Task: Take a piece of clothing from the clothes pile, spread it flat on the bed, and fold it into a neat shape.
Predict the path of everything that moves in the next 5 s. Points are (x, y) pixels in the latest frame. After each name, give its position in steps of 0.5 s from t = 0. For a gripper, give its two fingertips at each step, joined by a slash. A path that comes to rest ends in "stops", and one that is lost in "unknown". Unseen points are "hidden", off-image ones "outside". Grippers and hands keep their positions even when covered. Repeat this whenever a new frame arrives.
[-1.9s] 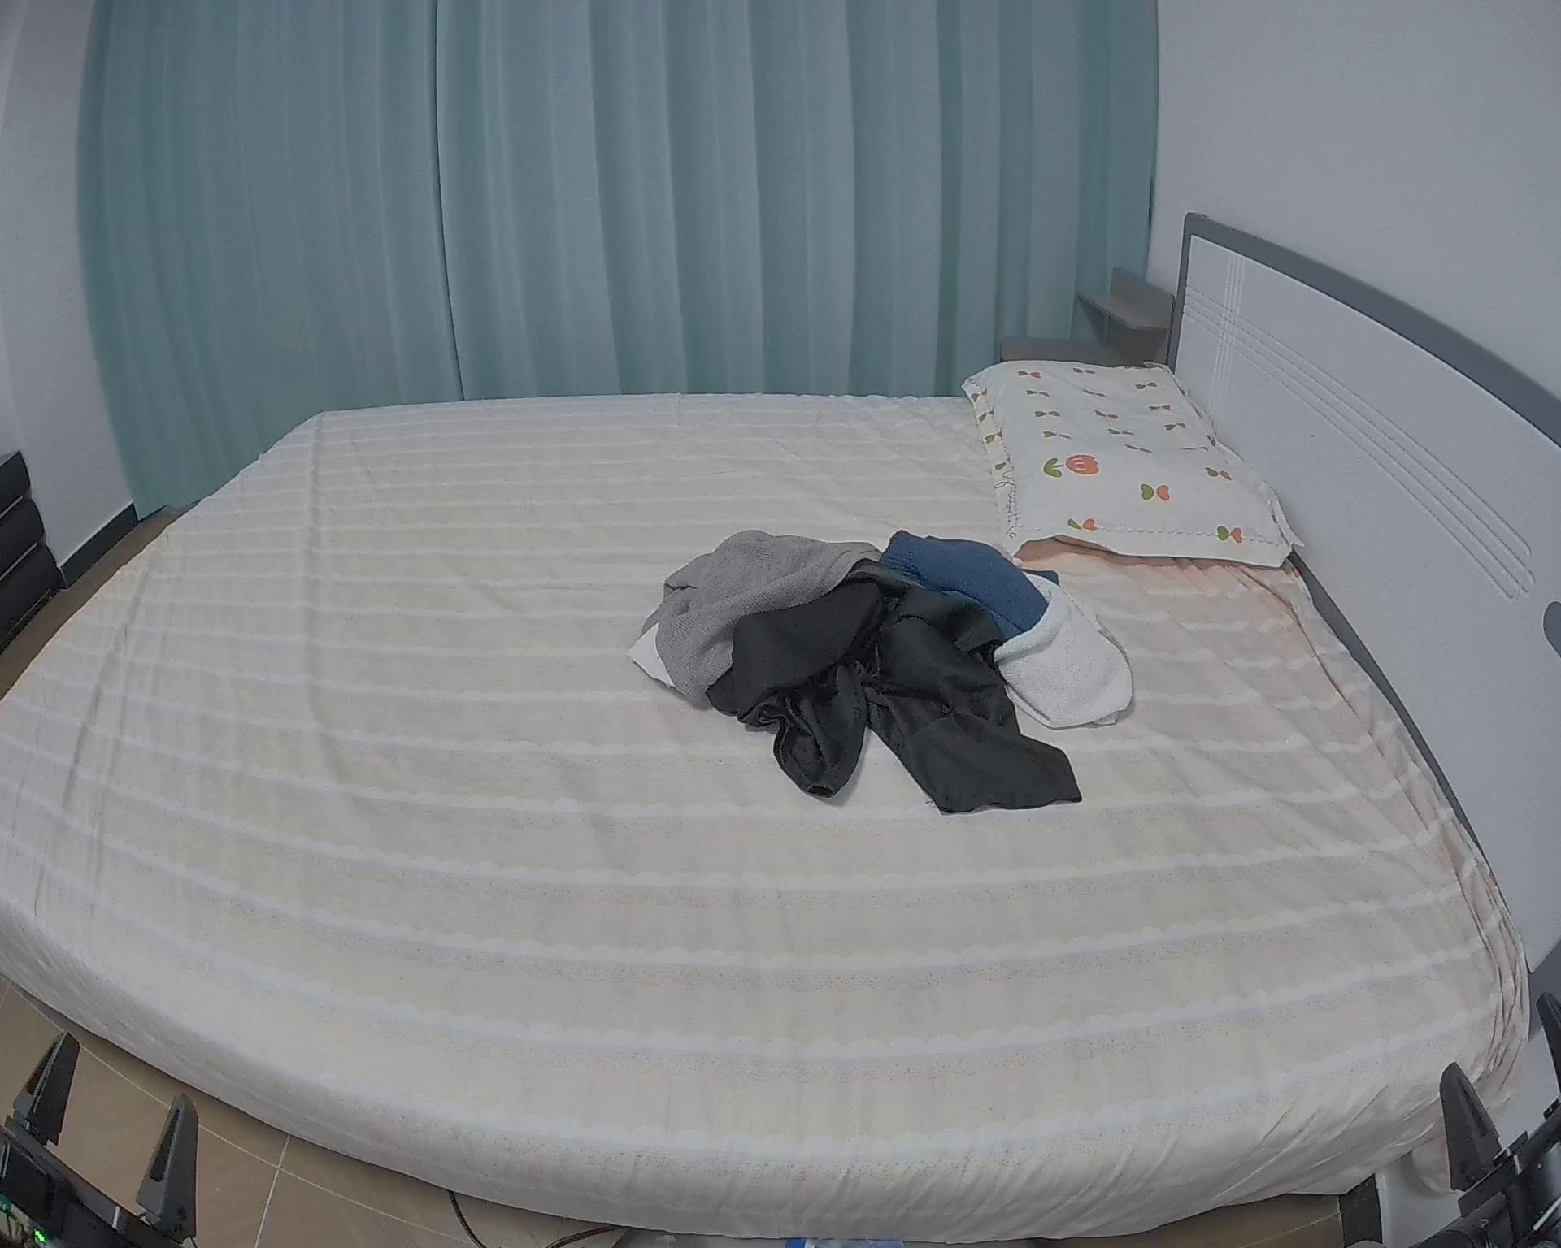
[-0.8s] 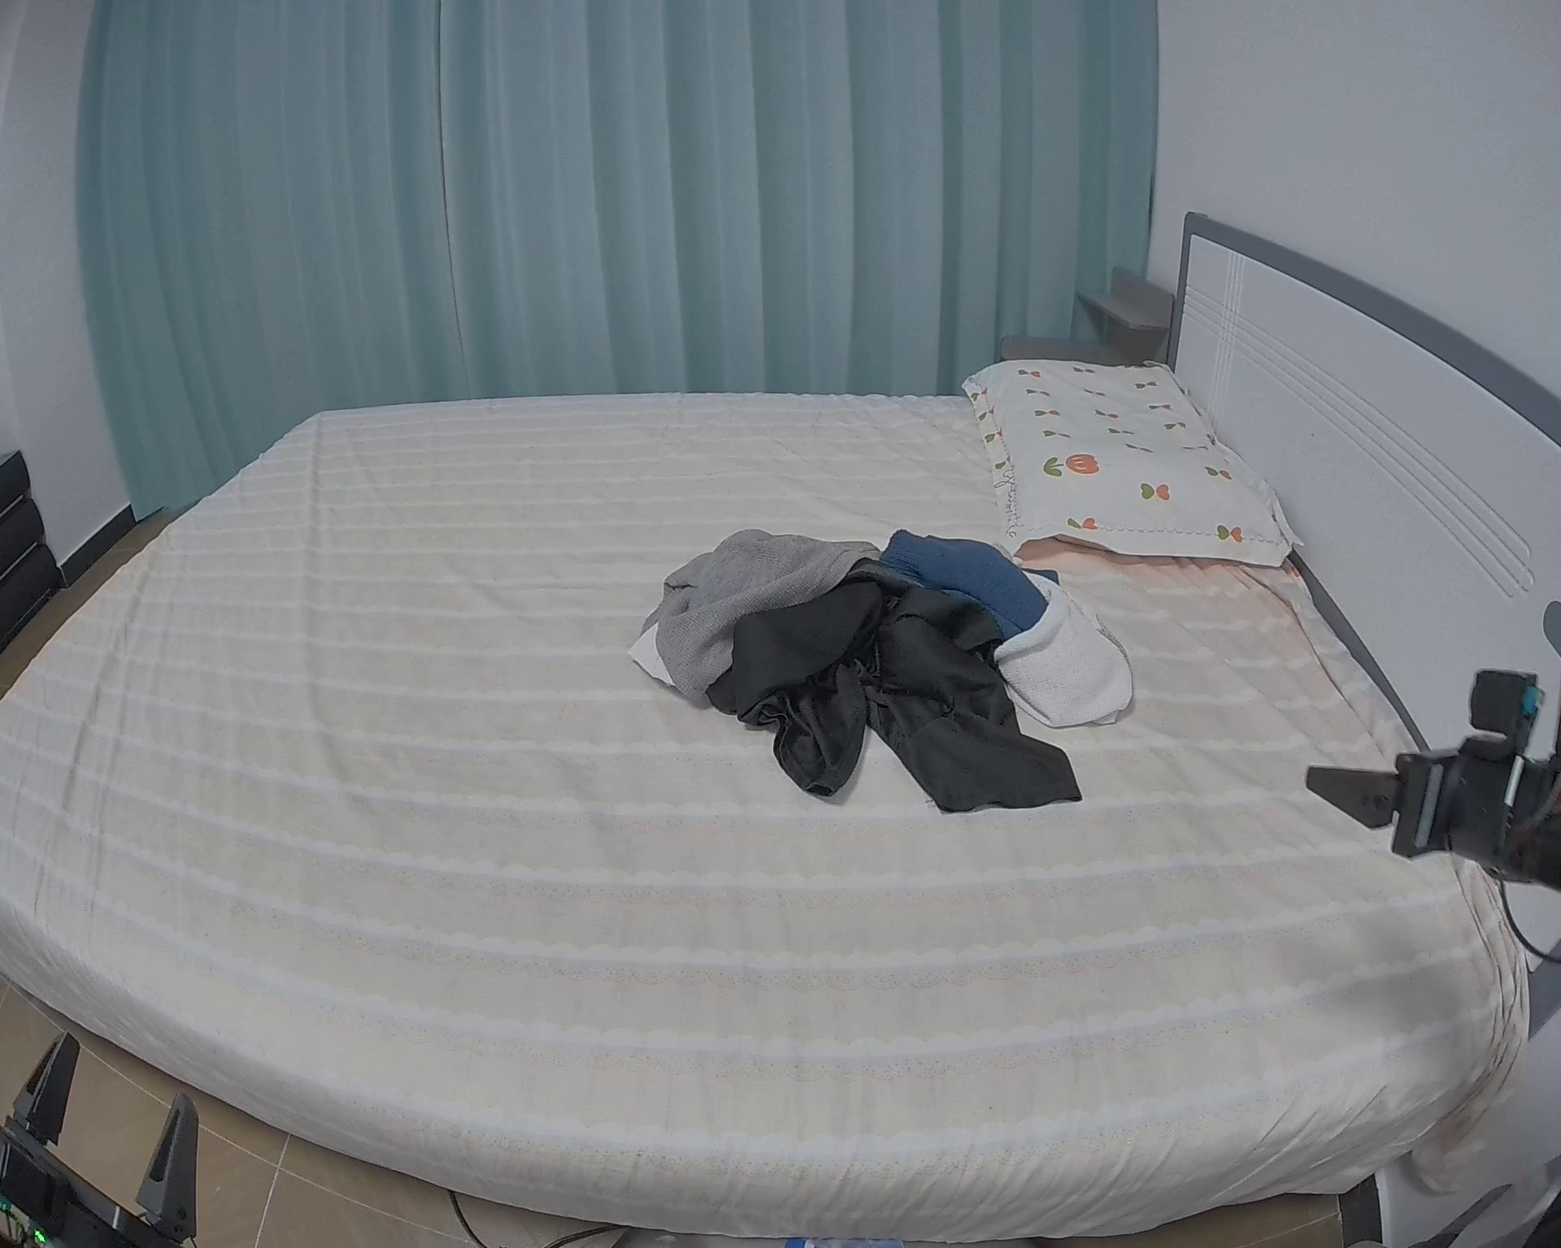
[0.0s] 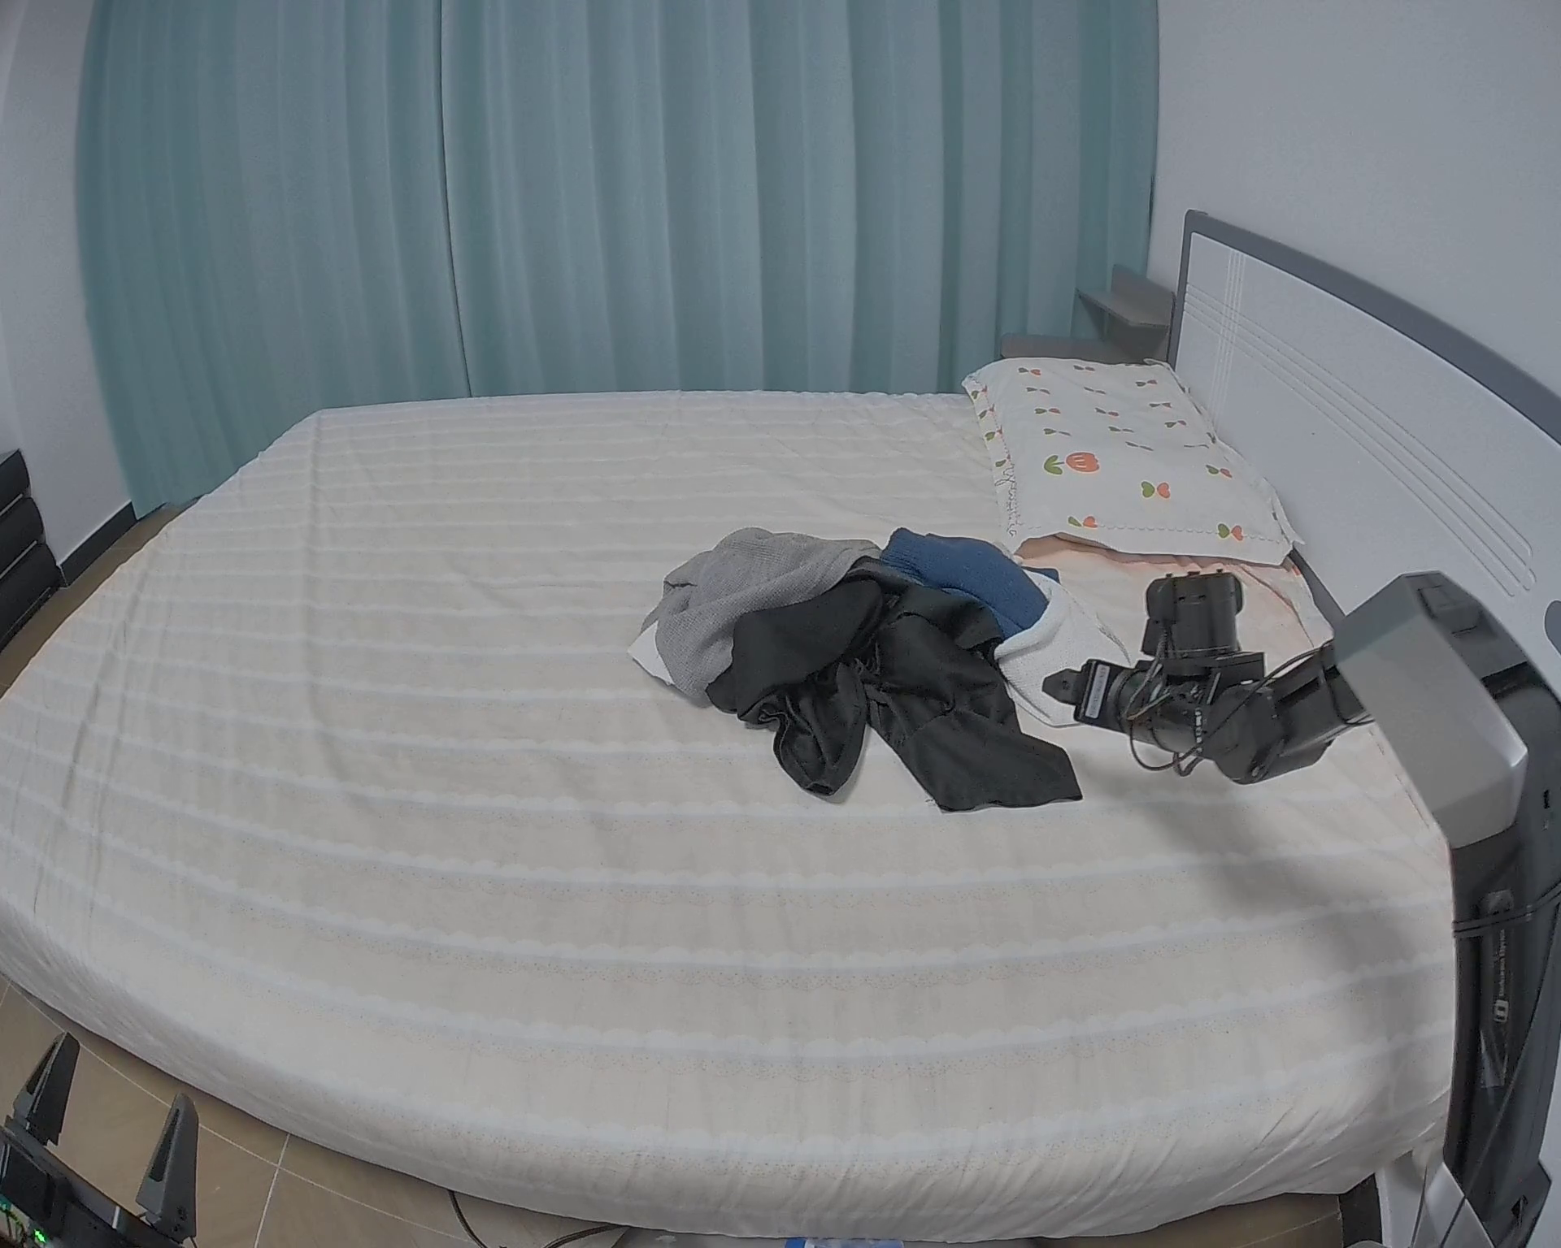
black t-shirt: (888, 690) (888, 690) (890, 688) (897, 690) (925, 727) (971, 758) (1025, 761) (1087, 736) (1120, 721) stops
robot's left gripper: (76, 1040)/(185, 1099) (75, 1040)/(185, 1099) (76, 1040)/(185, 1099) (76, 1040)/(186, 1099) (76, 1040)/(186, 1099) (76, 1040)/(186, 1099) (85, 1040)/(194, 1098) (28, 845)/(115, 900) (331, 844)/(451, 908) (579, 894)/(703, 956) (753, 884)/(871, 937)
robot's right gripper: (1042, 683)/(1127, 707) (992, 751)/(1072, 767) (1037, 755)/(1043, 756) (1066, 765)/(1072, 766) (1112, 810)/(1117, 813) (1175, 757)/(1179, 761) (1245, 600)/(1247, 605) (1302, 464)/(1303, 471) (1316, 396)/(1316, 404) (1295, 420)/(1295, 428) (1302, 390)/(1302, 398)

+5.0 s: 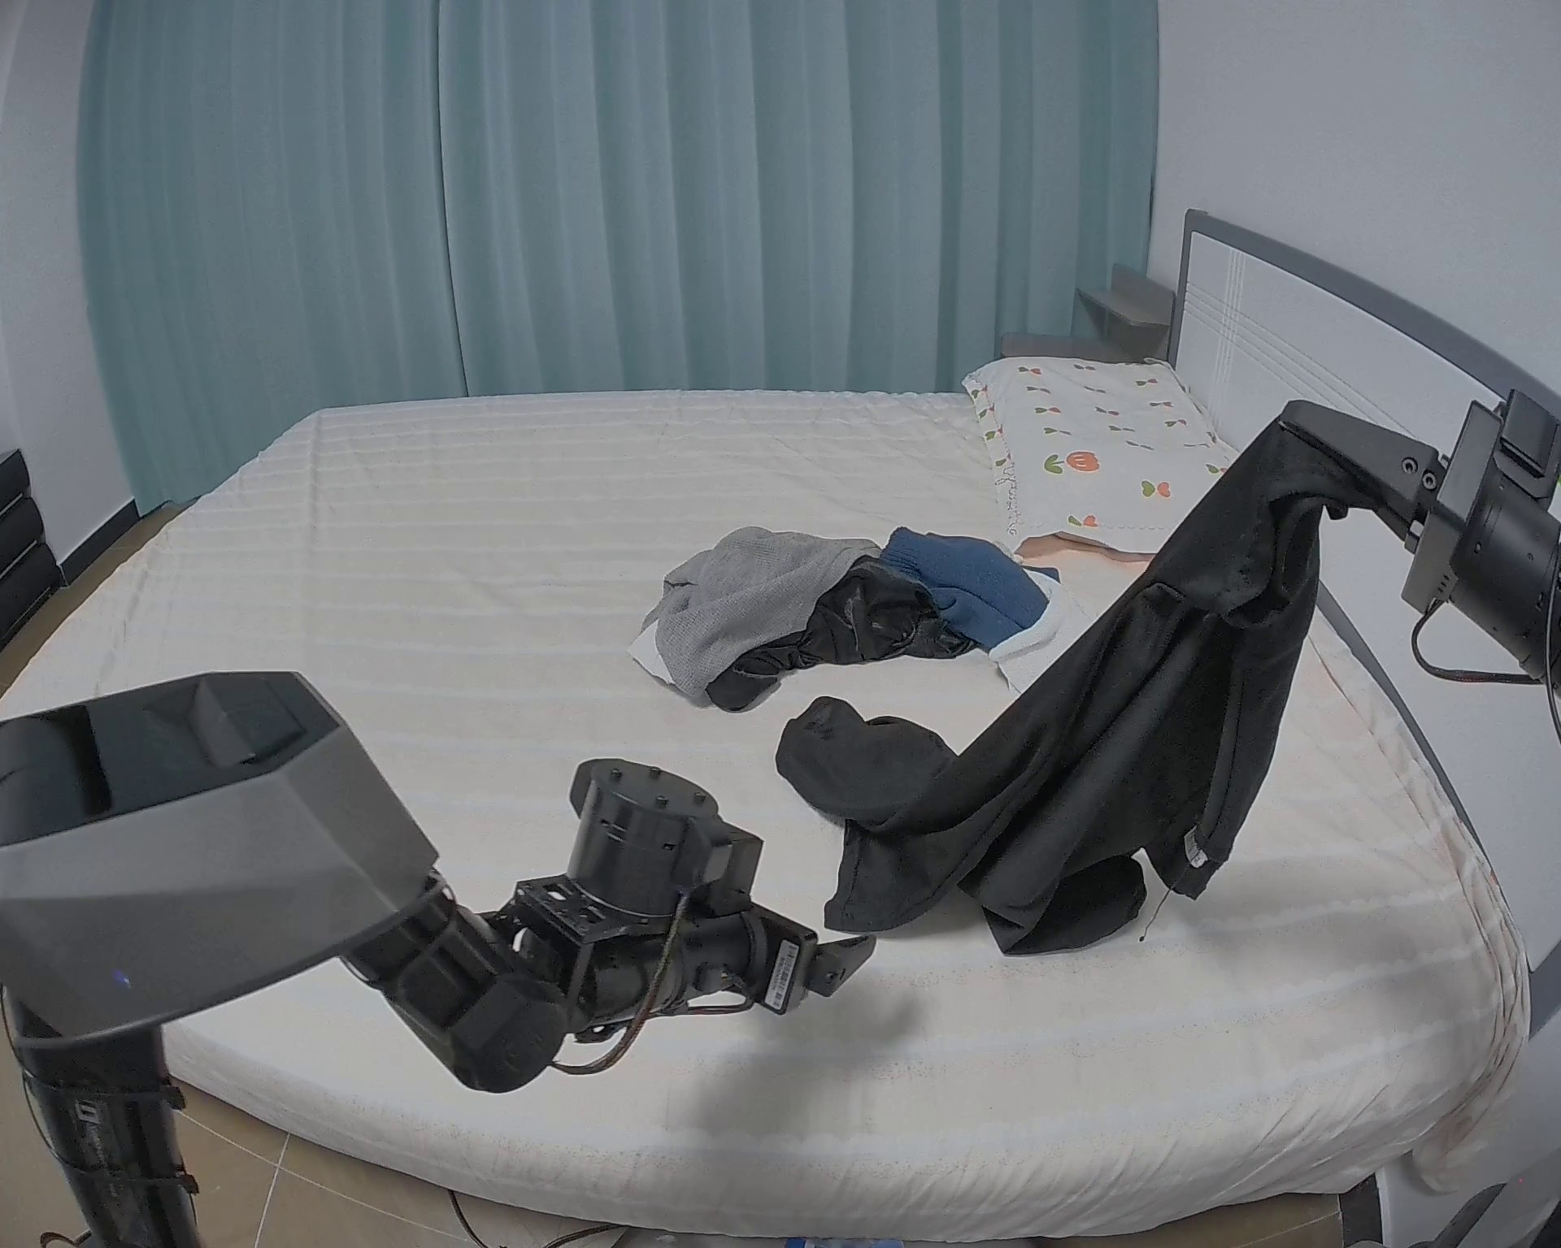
black t-shirt: (1110, 726) (1106, 713) (1102, 700) (1102, 701) (1106, 710) (1068, 691) (1001, 654) (923, 765) (894, 871) (886, 909) (884, 897)
robot's left gripper: (753, 884)/(871, 937) (790, 885)/(904, 925) (814, 879)/(927, 903) (832, 858)/(942, 865) (867, 841)/(874, 841) (810, 776)/(817, 774) (661, 453)/(669, 447) (599, 637)/(607, 633) (623, 768)/(630, 763) (657, 863)/(663, 858) (660, 851)/(667, 846)
robot's right gripper: (1302, 390)/(1302, 398) (1296, 343)/(1297, 351) (1272, 322)/(1272, 331) (1267, 280)/(1267, 290) (1273, 296)/(1273, 306) (1260, 382)/(1261, 390) (1281, 242)/(1284, 250) (1236, 448)/(1239, 455) (1147, 635)/(1151, 641) (1109, 726)/(1113, 732) (1097, 747)/(1101, 752)

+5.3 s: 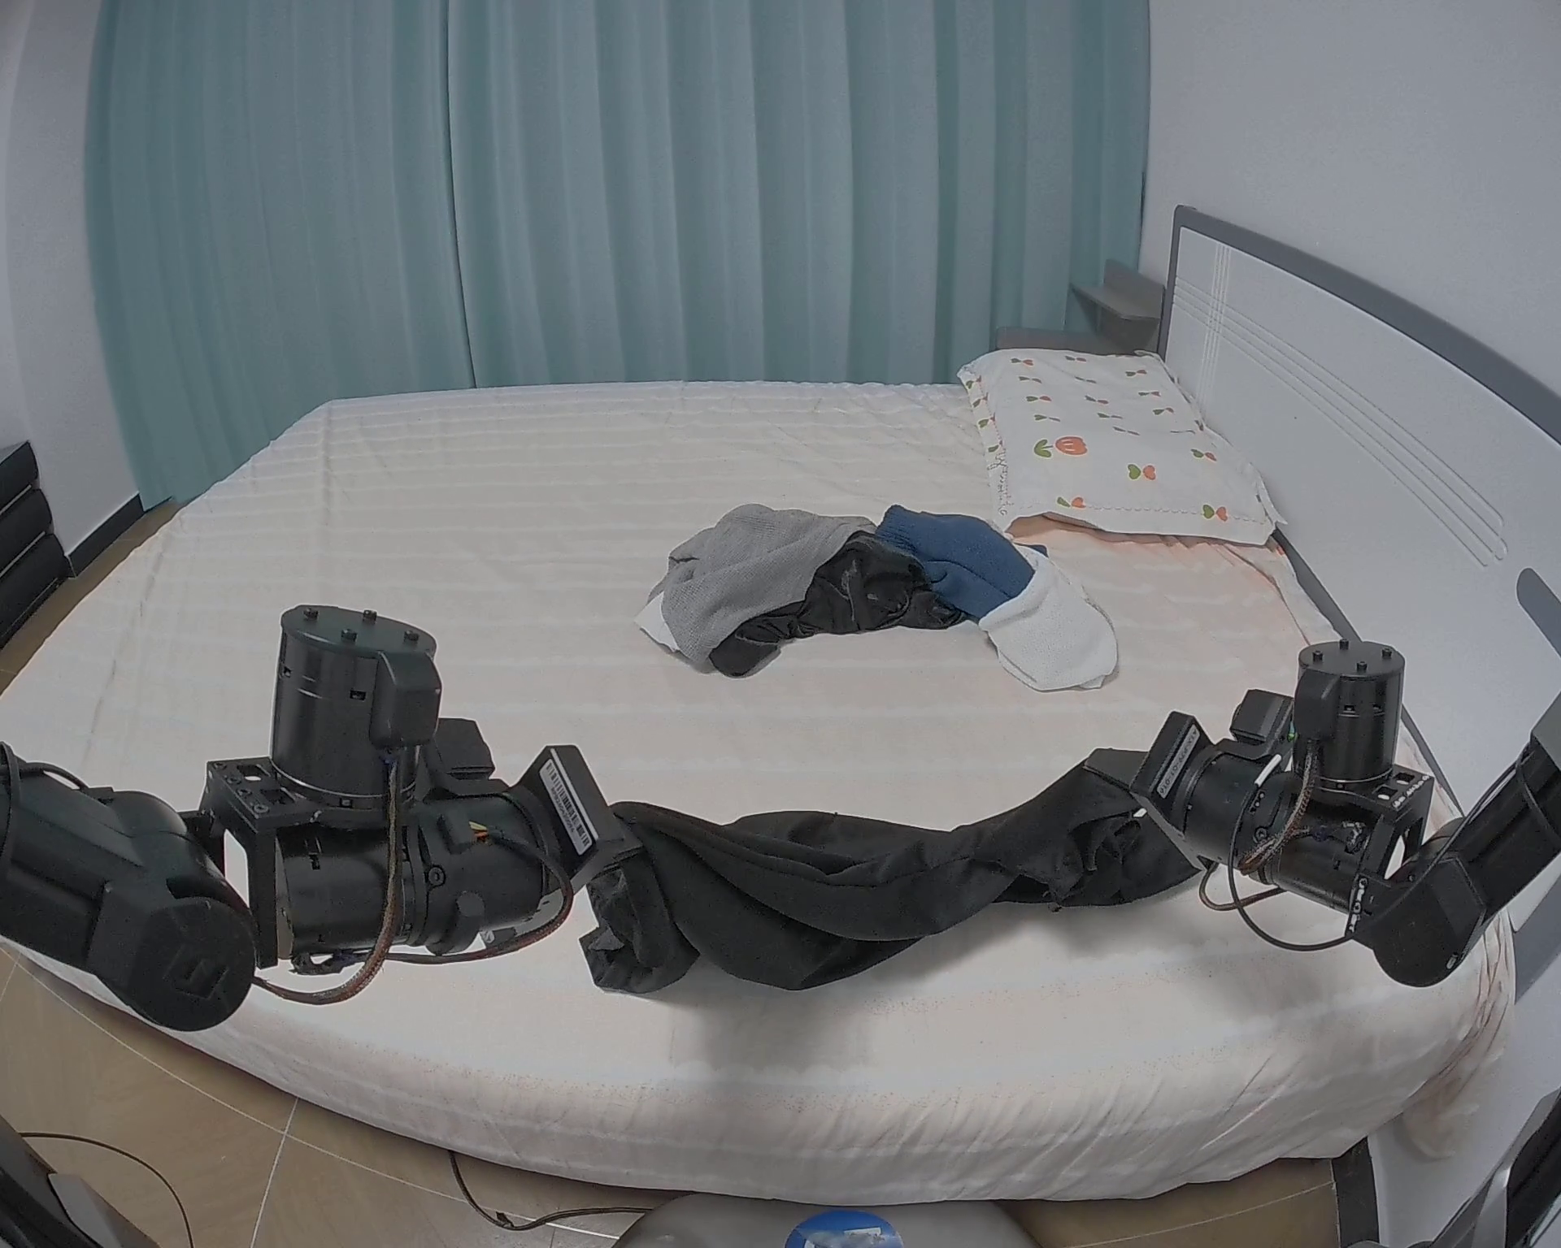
black t-shirt: (883, 885) (898, 870) (907, 848) (897, 831) (890, 819) (889, 821) (888, 825) (883, 838) (875, 850) (892, 737) (912, 645)
robot's left gripper: (657, 838)/(663, 832) (637, 813)/(643, 807) (597, 763)/(602, 756) (582, 707)/(586, 700) (576, 680)/(580, 672) (570, 674)/(574, 666) (562, 678)/(566, 671) (553, 714)/(557, 706) (524, 736)/(529, 727) (404, 602)/(409, 592) (398, 421)/(403, 411)
robot's right gripper: (1097, 746)/(1102, 751) (1118, 703)/(1122, 708) (1150, 656)/(1153, 661) (1138, 660)/(1142, 665) (1147, 639)/(1151, 645) (1151, 625)/(1155, 631) (1158, 632)/(1161, 638) (1194, 672)/(1197, 677) (1274, 706)/(1277, 711) (1454, 425)/(1455, 433) (1431, 180)/(1435, 189)

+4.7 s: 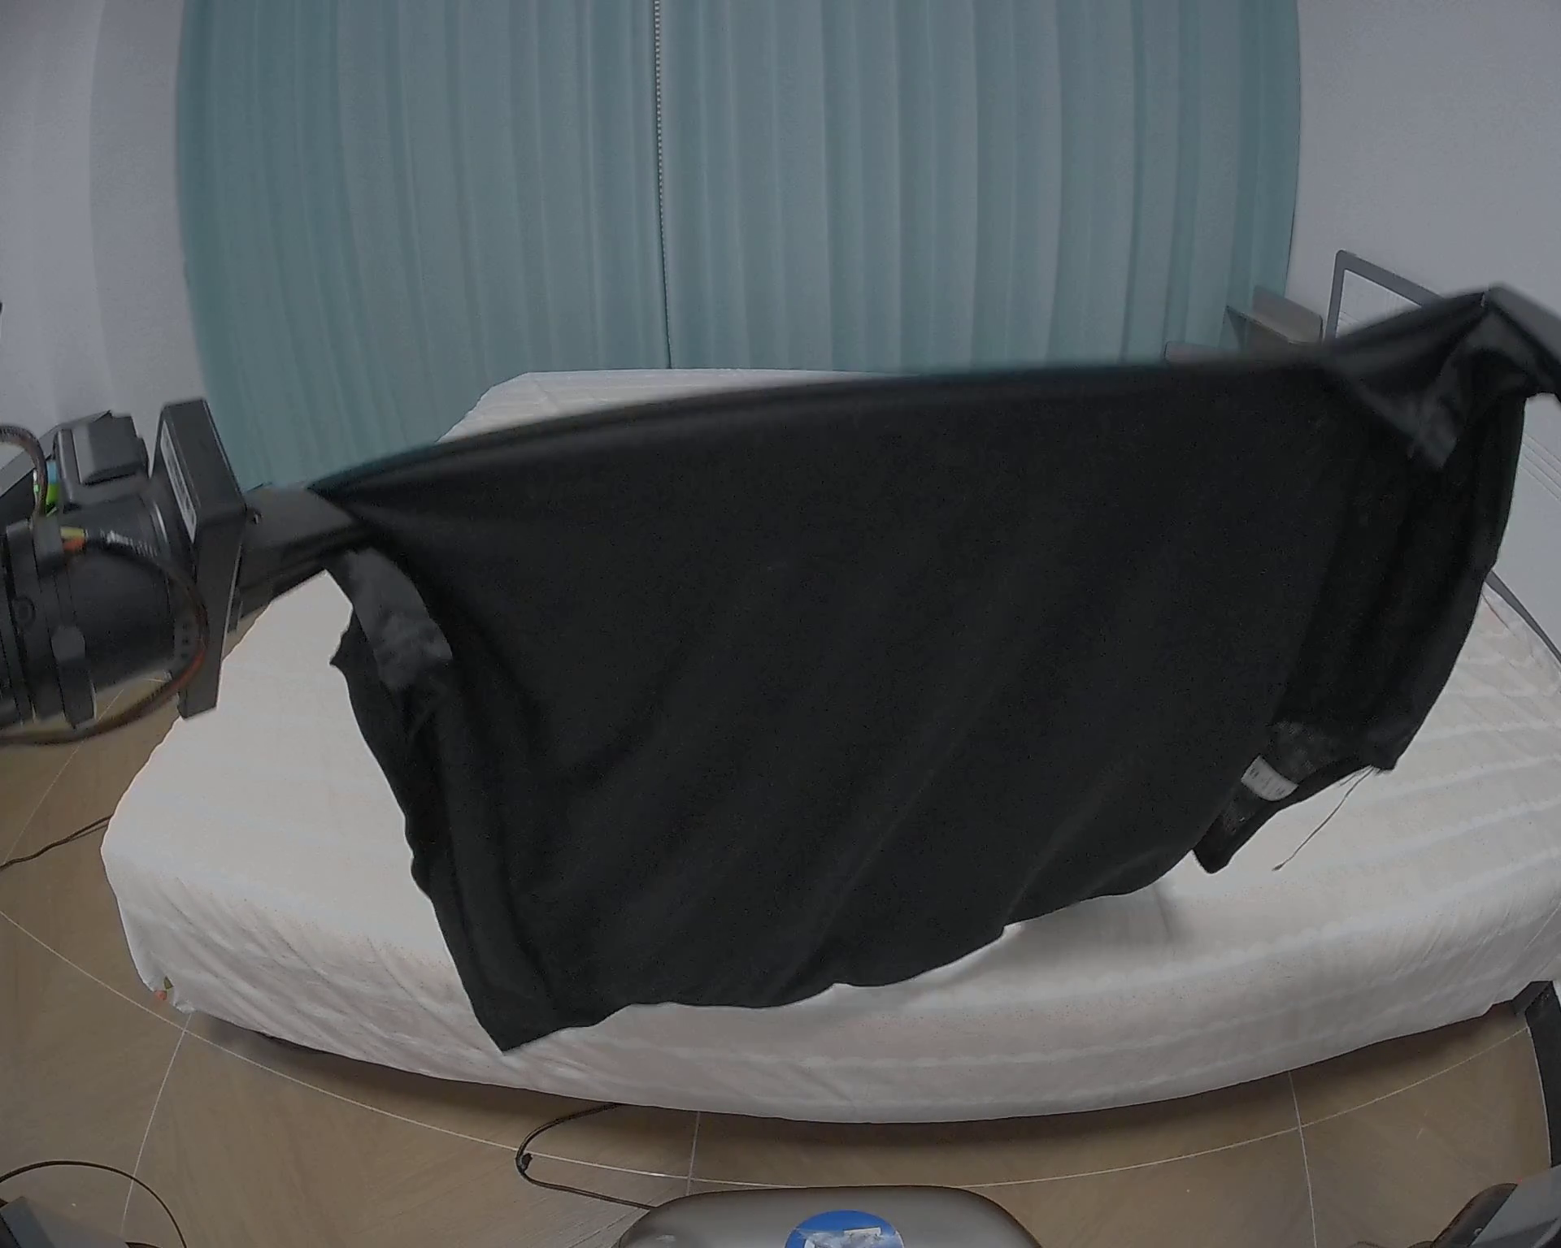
black t-shirt: (907, 663) (915, 634) (899, 725) (883, 817) (871, 893) (874, 912) stops
robot's left gripper: (368, 496)/(372, 485) (447, 424)/(452, 415) (530, 495)/(535, 488) (601, 605)/(606, 599) (620, 705)/(661, 648) (585, 786)/(654, 704) (580, 792)/(649, 709) (586, 758)/(652, 679) (622, 785)/(691, 709) (643, 739)/(646, 735) (576, 654)/(579, 650)
robot's right gripper: (1511, 234)/(1513, 244) (1356, 225)/(1360, 233) (1251, 318)/(1256, 325) (1182, 463)/(1186, 469) (1132, 593)/(1149, 612) (1107, 679)/(1168, 740) (1177, 713)/(1222, 789) (1190, 751)/(1211, 842) (1187, 765)/(1210, 855) stops

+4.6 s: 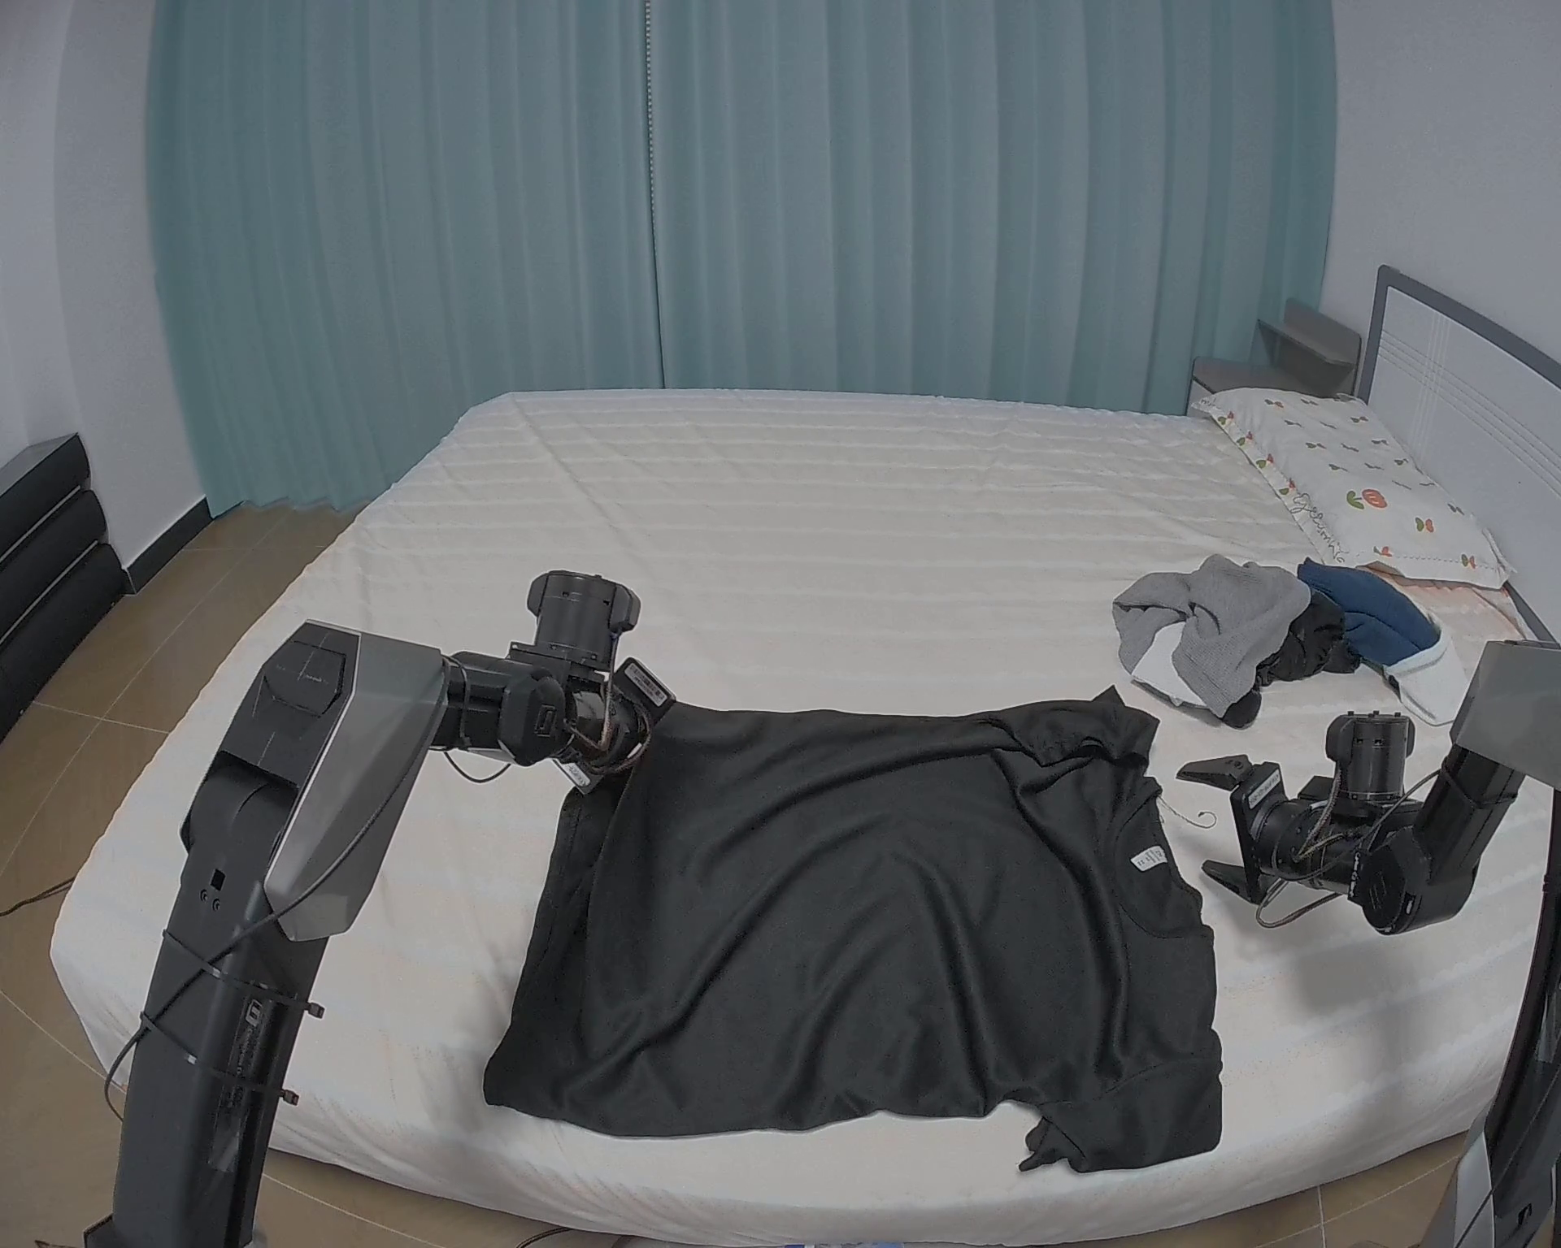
black t-shirt: (878, 934) (874, 921) (870, 909) (868, 904) (867, 861) (866, 828) (866, 824) (866, 824) (864, 824) (859, 823) (851, 815)
robot's left gripper: (631, 726)/(634, 722) (572, 658)/(576, 654) (541, 702)/(602, 627) (526, 810)/(594, 723) (540, 911)/(601, 809) (511, 977)/(576, 886) (511, 959)/(581, 877) (530, 936)/(560, 904) (510, 954)/(515, 949) (460, 947)/(464, 943) (450, 934)/(454, 929)
robot's right gripper: (1188, 762)/(1209, 851) (1178, 776)/(1203, 860) (1175, 786)/(1200, 870) (1169, 795)/(1195, 878) (1165, 802)/(1193, 885) (1164, 807)/(1192, 889) (1163, 808)/(1192, 890) (1152, 821)/(1187, 898) (1143, 846)/(1187, 914) (1125, 850)/(1168, 895) (1137, 803)/(1141, 807)

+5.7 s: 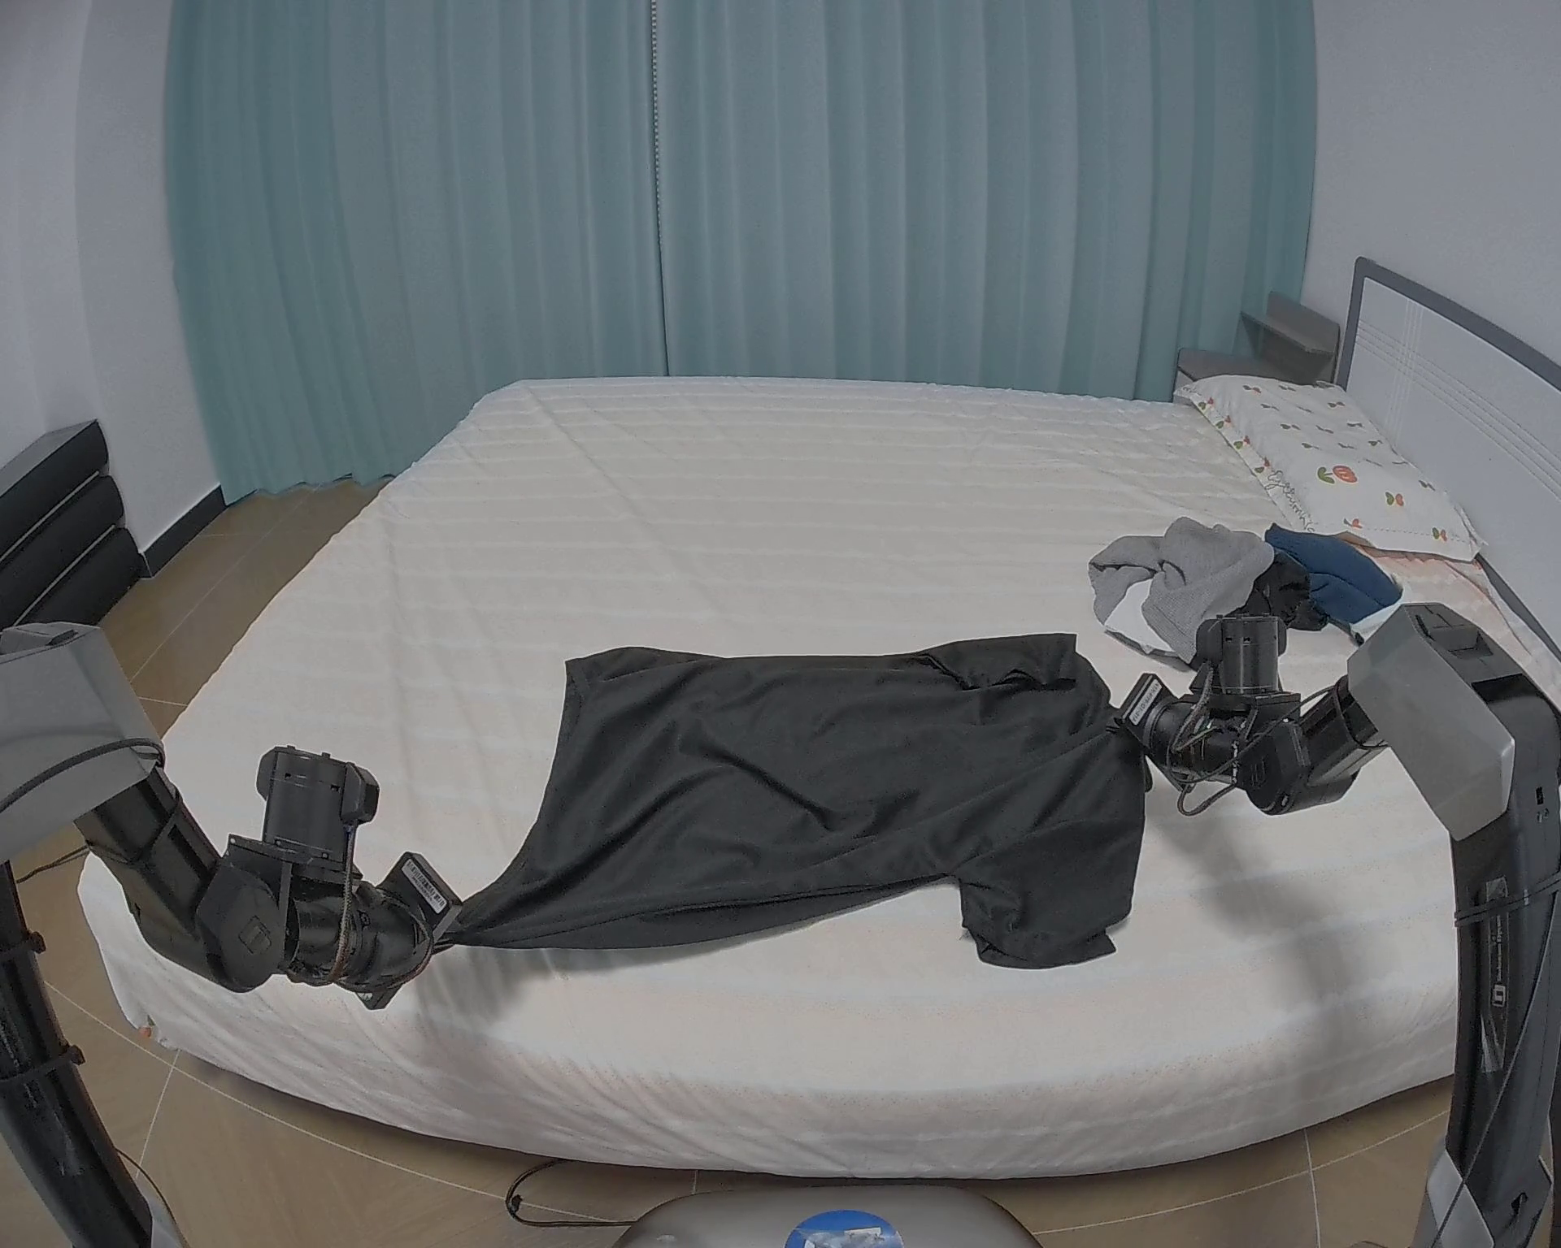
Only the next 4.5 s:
black t-shirt: (834, 792) (834, 795) (834, 795) (834, 795) (834, 795) (836, 795) (844, 812) (852, 839) (853, 879) (851, 885)
robot's left gripper: (454, 937)/(458, 932) (460, 940)/(464, 935) (462, 941)/(466, 936) (464, 941)/(468, 936) (464, 941)/(468, 936) (463, 941)/(467, 936) (462, 944)/(466, 938) (443, 995)/(448, 991) (427, 1036)/(435, 1033) (394, 1048)/(493, 1000)
robot's right gripper: (1116, 713)/(1121, 718) (1092, 711)/(1149, 771) (1112, 825)/(1181, 864) (1051, 920)/(1131, 928) (1048, 941)/(1130, 935) (1112, 944)/(1117, 944) (1144, 977)/(1148, 976) (1195, 1089)/(1200, 1087) (1210, 1162)/(1215, 1161) (1144, 1105)/(1229, 1094)

